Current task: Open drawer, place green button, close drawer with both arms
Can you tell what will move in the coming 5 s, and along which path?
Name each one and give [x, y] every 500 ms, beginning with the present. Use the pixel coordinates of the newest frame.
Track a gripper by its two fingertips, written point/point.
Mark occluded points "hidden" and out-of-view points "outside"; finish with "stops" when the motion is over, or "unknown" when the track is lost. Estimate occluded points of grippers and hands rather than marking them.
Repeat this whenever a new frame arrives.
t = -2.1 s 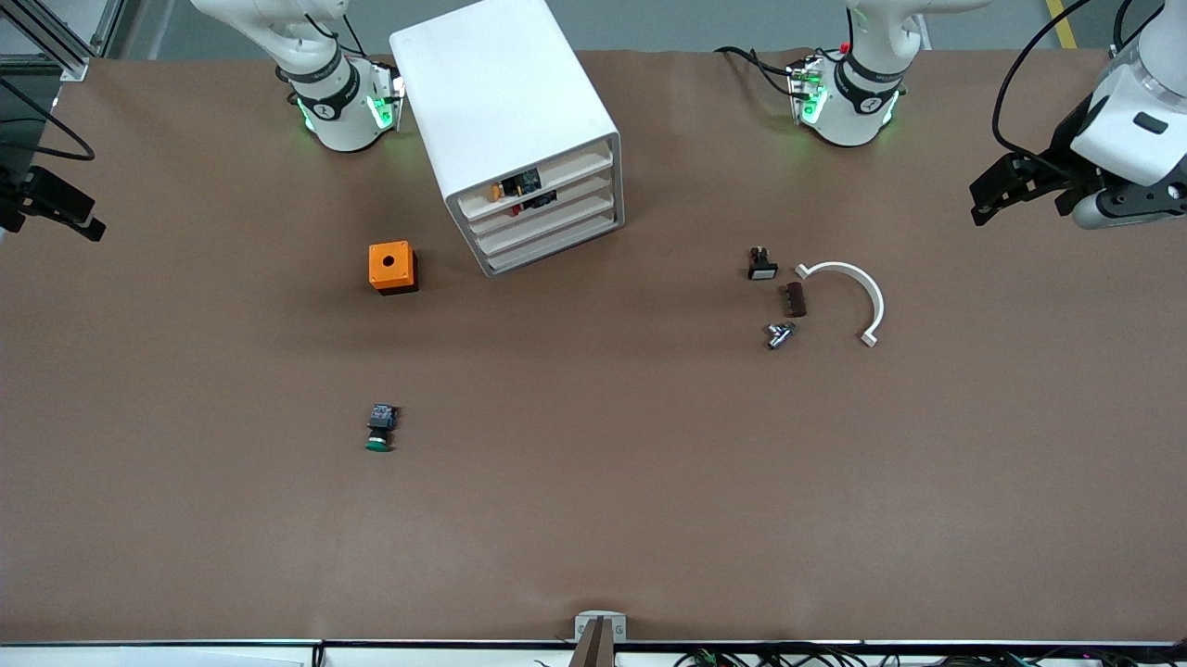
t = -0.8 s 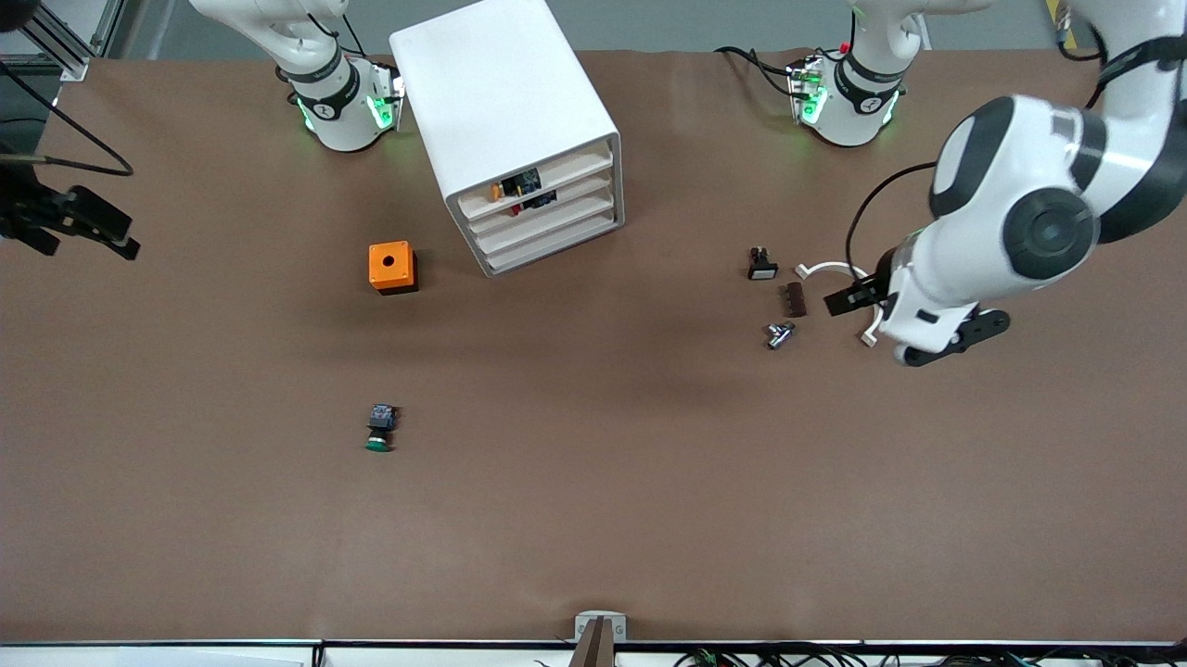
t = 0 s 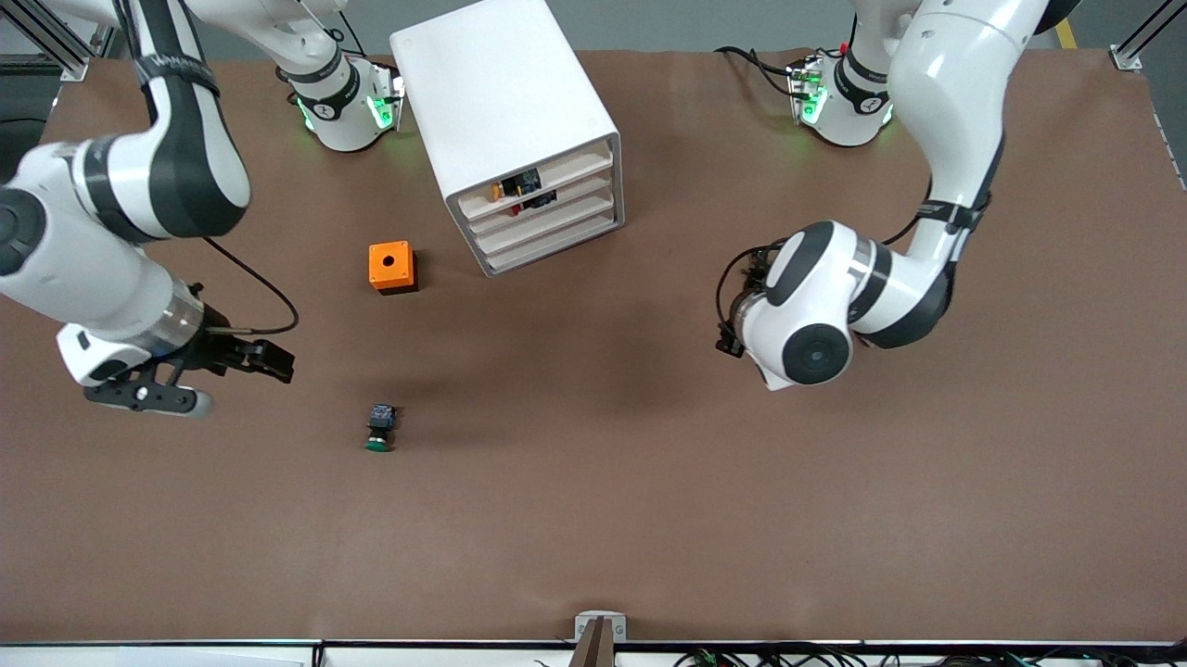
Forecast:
green push button: [380, 428] [380, 428] [380, 428] [380, 428] [379, 428] [378, 428] [359, 418] [335, 406] [366, 371] [448, 329] [525, 302]
white drawer: [532, 193] [532, 193] [532, 193] [533, 195] [538, 204] [543, 213] [553, 234] [564, 256] stops
robot's left gripper: [722, 323]/[744, 274] [652, 281]/[659, 238] [605, 242]/[603, 220] [590, 222]/[586, 203] [583, 215]/[583, 210] [597, 243]/[596, 238] [624, 297]/[623, 292] [631, 316]/[631, 291] [678, 343]/[678, 299] [722, 358]/[729, 302] [769, 367]/[786, 313]
robot's right gripper: [226, 370]/[286, 377] [284, 407]/[339, 414] [313, 424]/[363, 431] [353, 418]/[398, 426] [367, 413]/[400, 420] [371, 416]/[391, 420] [357, 415]/[377, 420] [330, 387]/[352, 395] [353, 354]/[375, 366] [452, 303]/[467, 324] [536, 284]/[545, 305]

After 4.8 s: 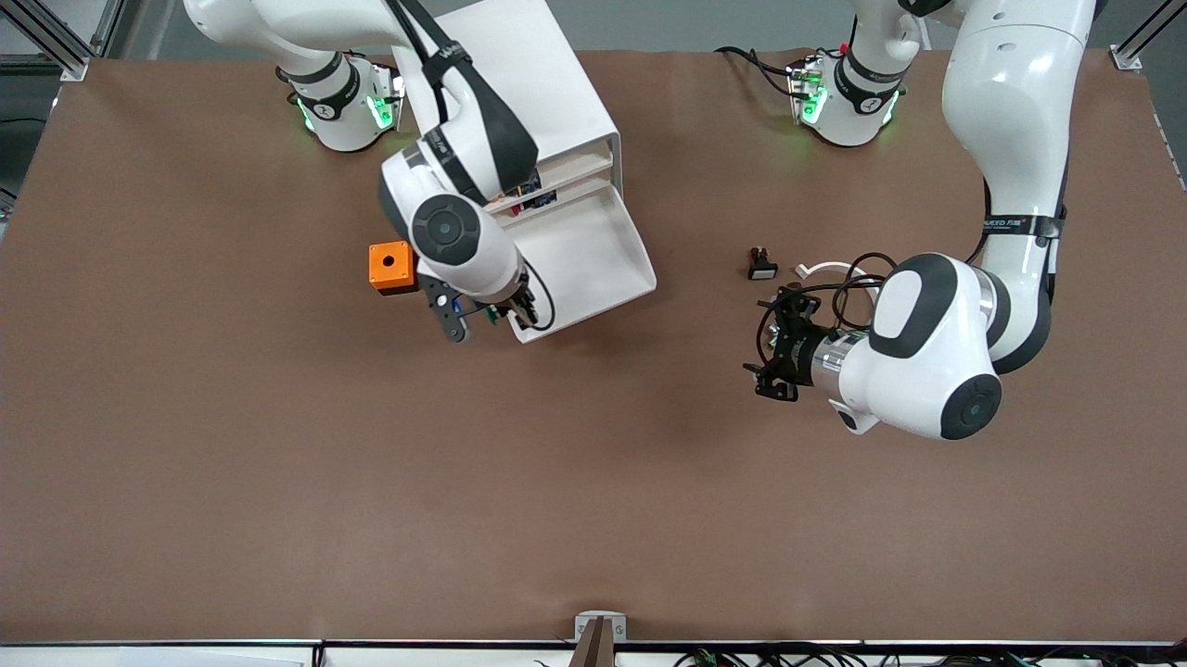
green push button: [510, 304] [542, 301] [560, 307] [562, 306] [559, 304] [544, 268] [533, 242] [528, 230] stops
white drawer: [566, 259] [566, 259] [566, 259] [566, 259] [562, 254] [546, 220] [536, 199] stops
robot's left gripper: [747, 363]/[760, 306] [781, 370]/[809, 321] [732, 375]/[777, 345] [650, 341]/[698, 326] [594, 318]/[640, 305] [568, 283]/[611, 266] [547, 247]/[590, 231] [543, 249]/[585, 231] [592, 343]/[637, 320] [678, 376]/[728, 348] [840, 362]/[901, 338]
robot's right gripper: [516, 287]/[526, 307] [554, 283]/[561, 304] [572, 281]/[578, 307] [539, 289]/[554, 336] [392, 330]/[426, 375] [247, 340]/[296, 373] [120, 312]/[177, 333] [47, 263]/[120, 276] [32, 234]/[108, 244] stops

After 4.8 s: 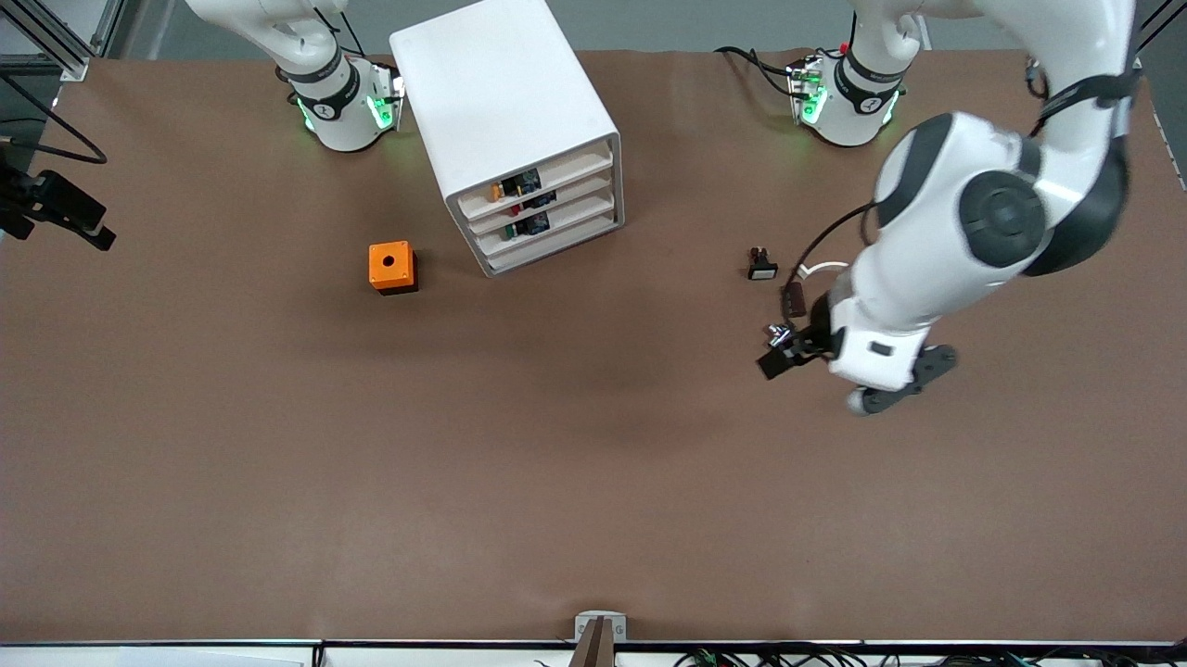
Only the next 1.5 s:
robot's left gripper: [771, 371]/[825, 341] [905, 324]/[978, 306] [1014, 236]/[1095, 226] [983, 178]/[1062, 170]

